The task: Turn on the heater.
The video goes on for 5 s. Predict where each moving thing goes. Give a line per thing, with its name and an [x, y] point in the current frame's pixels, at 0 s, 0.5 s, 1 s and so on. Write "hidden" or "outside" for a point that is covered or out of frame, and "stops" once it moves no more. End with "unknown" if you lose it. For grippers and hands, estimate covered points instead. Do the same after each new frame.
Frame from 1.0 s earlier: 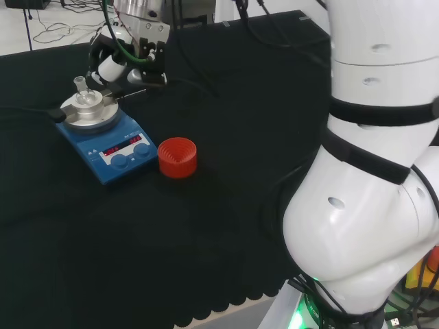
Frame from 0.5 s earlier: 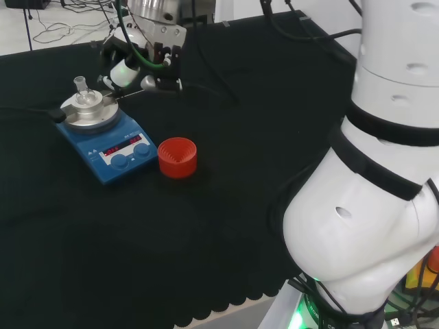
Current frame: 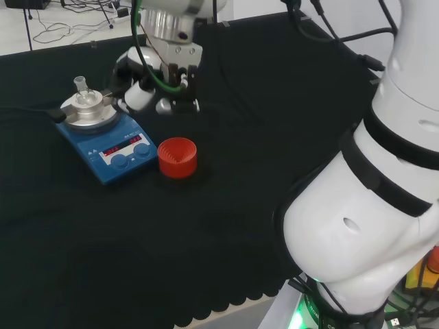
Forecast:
robot's hand: [114, 96] [121, 125] [131, 128] [143, 125] [144, 132] [147, 138] [140, 144] [138, 148] stops

